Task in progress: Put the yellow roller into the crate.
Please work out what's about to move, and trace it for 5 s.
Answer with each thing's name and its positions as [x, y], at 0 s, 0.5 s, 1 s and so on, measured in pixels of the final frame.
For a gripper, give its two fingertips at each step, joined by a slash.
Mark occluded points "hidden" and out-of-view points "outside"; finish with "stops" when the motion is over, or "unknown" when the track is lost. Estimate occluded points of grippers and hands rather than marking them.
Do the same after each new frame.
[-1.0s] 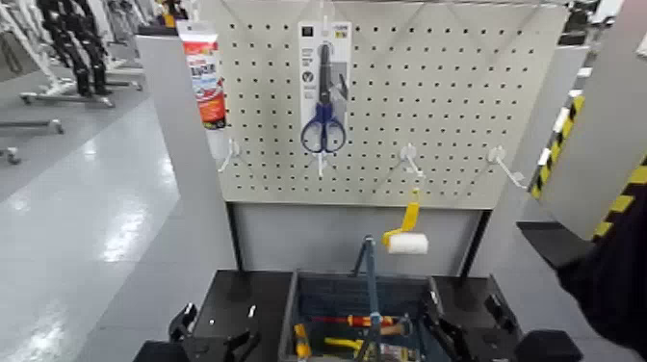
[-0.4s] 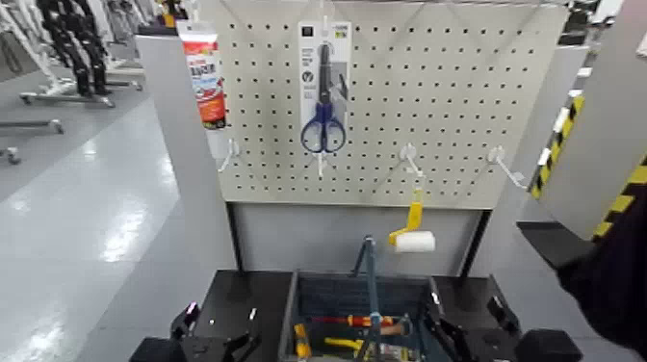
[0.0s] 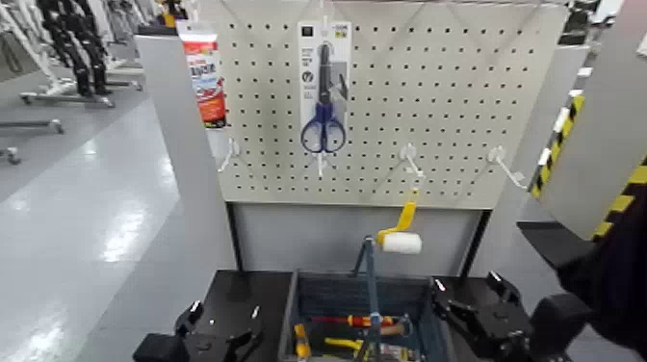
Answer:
yellow paint roller: [402, 229] [406, 228] [405, 228] [404, 228] [406, 228] [407, 228] [407, 228] [408, 228] [416, 229] [425, 241] [422, 267]
robot's right gripper: [435, 290]/[489, 279] [437, 267]/[483, 246] [428, 241]/[466, 216] [412, 231]/[444, 205] [400, 227]/[425, 205] [400, 215]/[407, 209] [400, 211]/[400, 210] [400, 210]/[401, 209] [408, 213]/[409, 212] [421, 219]/[421, 218] [420, 245]/[421, 244]

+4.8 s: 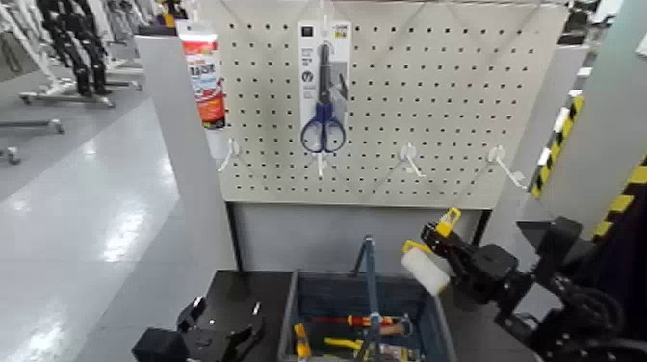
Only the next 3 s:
yellow paint roller: [431, 255] [410, 286] [387, 308] [386, 347] [360, 341] stops
robot's right gripper: [426, 233]/[427, 232] [409, 262]/[410, 262] [387, 286]/[387, 286] [387, 291]/[399, 286] [405, 292]/[439, 278] [420, 289]/[466, 278] [433, 307]/[489, 302]

